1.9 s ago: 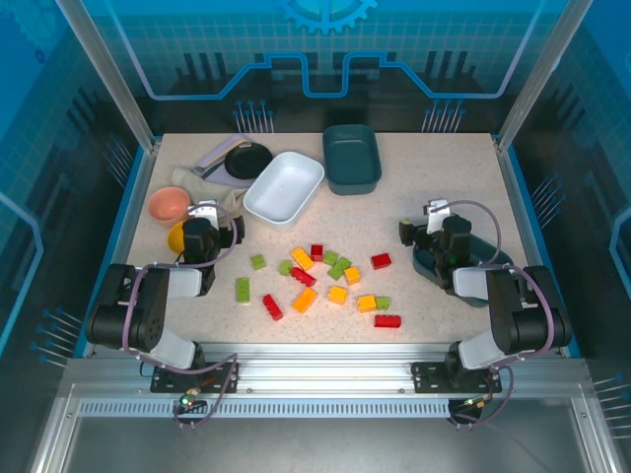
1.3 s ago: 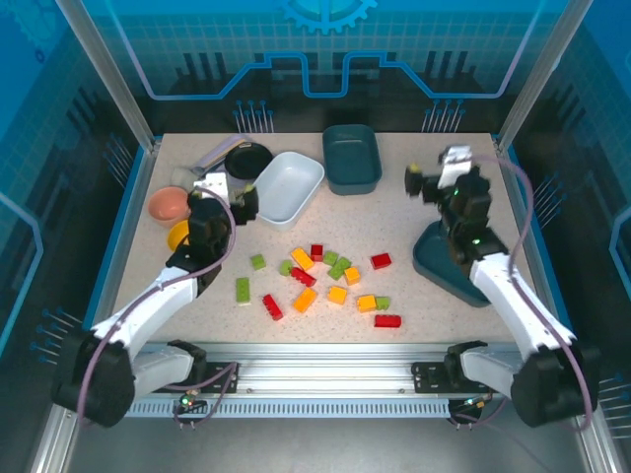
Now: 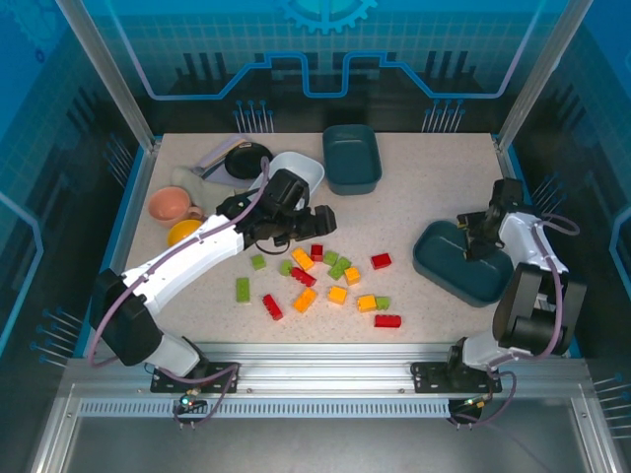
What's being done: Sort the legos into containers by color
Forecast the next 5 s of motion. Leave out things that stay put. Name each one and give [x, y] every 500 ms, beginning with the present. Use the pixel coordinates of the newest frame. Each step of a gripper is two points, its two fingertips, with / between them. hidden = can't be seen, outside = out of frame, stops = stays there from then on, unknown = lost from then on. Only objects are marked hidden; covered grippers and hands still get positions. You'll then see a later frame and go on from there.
dark teal bin: [462, 263] [469, 256] [469, 233] [443, 185] [417, 167] [408, 165] [403, 166] [407, 180] [414, 200] stops
dark teal bin: [352, 160] [352, 160] [352, 160] [352, 160] [352, 160] [352, 160] [349, 160] [352, 173] [356, 193] [350, 196] [349, 196]
white bin: [284, 189] [284, 189] [284, 189] [284, 189] [284, 189] [284, 189] [283, 191] [281, 191] [282, 191] [291, 205] [293, 208]
robot's left gripper: [298, 234]/[329, 225] [316, 217]/[346, 208] [323, 212]/[352, 203] [305, 204]/[333, 193] [294, 213]/[323, 202] [290, 217]/[319, 206] [280, 214]/[309, 202] [265, 210]/[285, 201] [283, 211]/[293, 207] [317, 218]/[327, 214] [301, 205]/[322, 195]
robot's right gripper: [460, 229]/[465, 252] [462, 222]/[464, 239] [463, 210]/[464, 212] [415, 174]/[417, 175] [393, 171]/[395, 171] [374, 163]/[385, 166] [373, 170]/[379, 172] [379, 180]/[380, 180] [388, 208]/[388, 208] [380, 206]/[384, 206] [386, 210]/[404, 214]

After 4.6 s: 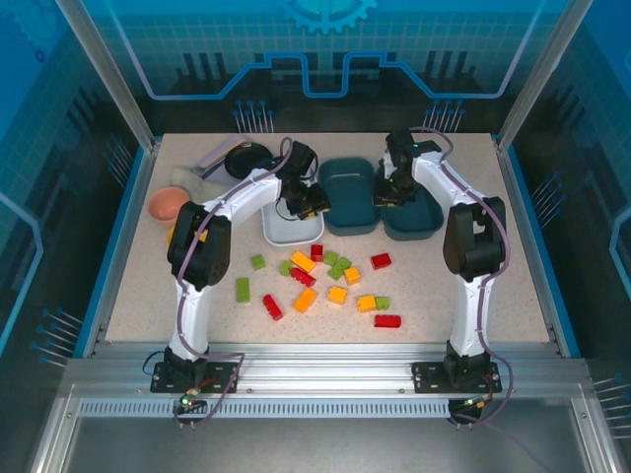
short red lego brick: [381, 261] [381, 261] [381, 261] [380, 261] [390, 243] [416, 201] [413, 214] hidden [413, 214] stops
long green lego brick: [243, 290] [243, 290] [243, 290] [243, 290] [243, 290] [243, 290] [243, 290] [243, 290] [244, 283] [247, 267] [250, 251]
robot's left gripper: [316, 215]/[326, 210] [300, 206]/[322, 196] [289, 258]/[314, 248] [291, 259]/[314, 248] [291, 258]/[315, 246] [318, 220]/[343, 207] [286, 239]/[313, 223] [228, 284]/[251, 266] [227, 297]/[253, 286] [235, 297]/[249, 292] [246, 255]/[257, 251]
robot's right gripper: [378, 204]/[384, 205] [388, 221]/[407, 226] [377, 256]/[398, 272] [372, 253]/[386, 267] [382, 252]/[390, 258] [412, 199]/[420, 203] [397, 200]/[418, 205] [323, 259]/[343, 249] [311, 275]/[329, 263] [308, 276]/[326, 265] [324, 244]/[344, 239]

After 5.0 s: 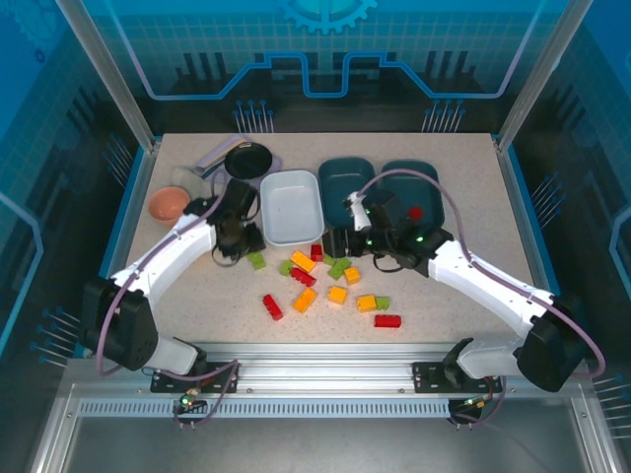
long green lego brick: [250, 251] [287, 206] [294, 215] stops
small orange lego brick: [352, 276] [352, 276] [352, 276] [352, 276] hidden hidden [347, 200] stops
robot's left gripper: [247, 253]/[258, 249] [284, 211]/[295, 208] [281, 212]/[304, 205] [273, 240]/[298, 227] [256, 276]/[275, 257] [248, 283]/[267, 264] [237, 279]/[253, 260] [244, 268]/[264, 255] [248, 270]/[263, 262] [250, 257]/[260, 253] [276, 213]/[286, 210]
robot's right gripper: [325, 242]/[345, 238] [349, 242]/[370, 243] [345, 278]/[366, 272] [347, 279]/[359, 275] [351, 239]/[362, 236] [343, 202]/[355, 201] [334, 200]/[355, 197] [330, 257]/[352, 249] [327, 255]/[349, 248] [330, 253]/[351, 246] [350, 243]/[371, 243]

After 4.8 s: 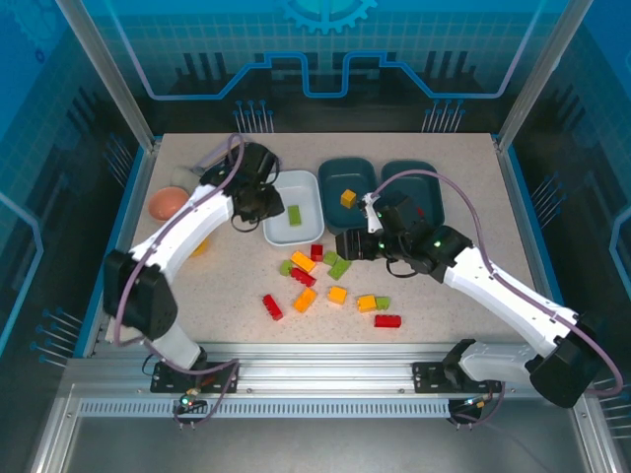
long red lego brick: [387, 321] [387, 321] [387, 321] [387, 321] [387, 321] [392, 302] [404, 242] [408, 203] stops
robot's left gripper: [265, 215]/[276, 211] [276, 224]/[286, 221] [278, 211]/[302, 205] [298, 267]/[321, 262] [293, 274]/[314, 269] [292, 281]/[313, 276] [311, 251]/[332, 245] [323, 235]/[345, 226] [300, 251]/[324, 241] [273, 270]/[290, 262] [278, 268]/[296, 265]
robot's right gripper: [339, 243]/[360, 239] [364, 250]/[387, 254] [386, 281]/[410, 290] [392, 311]/[407, 329] [387, 312]/[398, 331] [388, 316]/[392, 323] [413, 227]/[419, 232] [406, 191]/[412, 195] [398, 184]/[414, 192] [351, 231]/[368, 231] [349, 253]/[366, 251]

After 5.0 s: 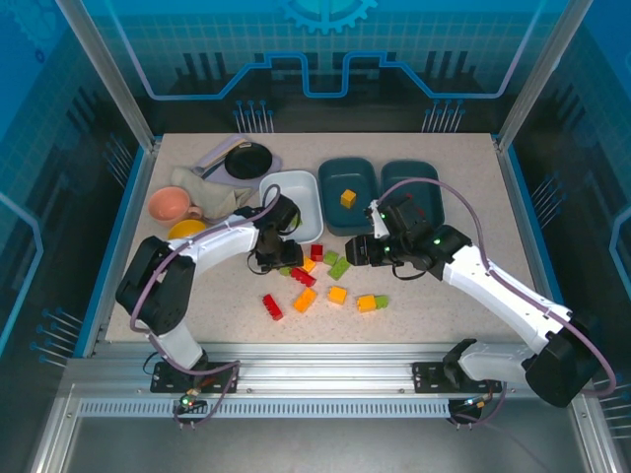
small green lego brick: [286, 268] [286, 268] [279, 265] [293, 236] [305, 212] stops
small orange lego brick: [366, 304] [366, 304] [366, 304] [366, 304] [366, 304] [366, 304] [366, 304] [369, 299] [372, 295] [376, 291] hidden
robot's left gripper: [278, 268]/[296, 265] [279, 268]/[293, 267] [275, 264]/[283, 264] [288, 212]/[295, 210] [299, 212]/[309, 208] [281, 211]/[304, 198] [269, 273]/[293, 261] [271, 274]/[294, 262] [274, 274]/[297, 262] [277, 280]/[299, 268] [275, 296]/[293, 280]
robot's right gripper: [349, 253]/[366, 251] [348, 253]/[365, 252] [347, 254]/[364, 253] [337, 236]/[355, 235] [331, 234]/[348, 235] [339, 286]/[360, 278] [357, 314]/[379, 294] [359, 316]/[376, 292] [362, 297]/[380, 278] [366, 297]/[382, 286] [372, 285]/[382, 281]

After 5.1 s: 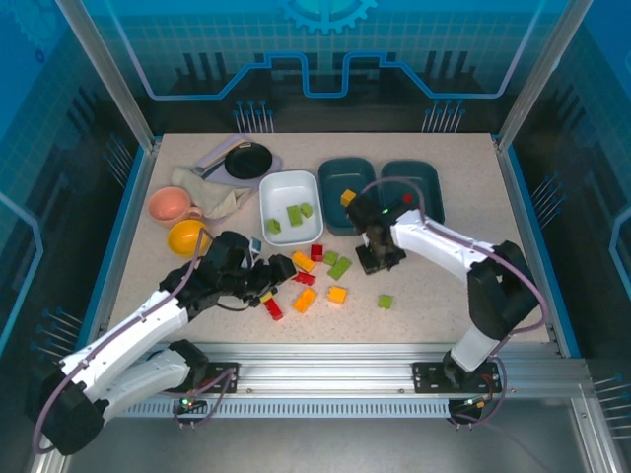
long green lego brick: [339, 268] [339, 268] [339, 268] [339, 268] [339, 268] [338, 268] [323, 245] [304, 217] [301, 222] [304, 231] [307, 234]
robot's left gripper: [277, 289]/[296, 273] [285, 246]/[308, 230] [277, 253]/[301, 238] [304, 260]/[322, 257] [323, 271]/[347, 274] [327, 272]/[345, 276] [335, 269]/[345, 272] [301, 216]/[311, 214] [296, 231]/[306, 230] [291, 229]/[314, 227] [221, 233]/[248, 217]
robot's right gripper: [373, 269]/[383, 265] [345, 210]/[355, 209] [340, 215]/[358, 215] [365, 221]/[382, 222] [380, 275]/[399, 278] [381, 277]/[399, 282] [381, 276]/[399, 281] [368, 258]/[386, 263] [361, 254]/[379, 258] [349, 259]/[369, 259] [273, 305]/[291, 290]

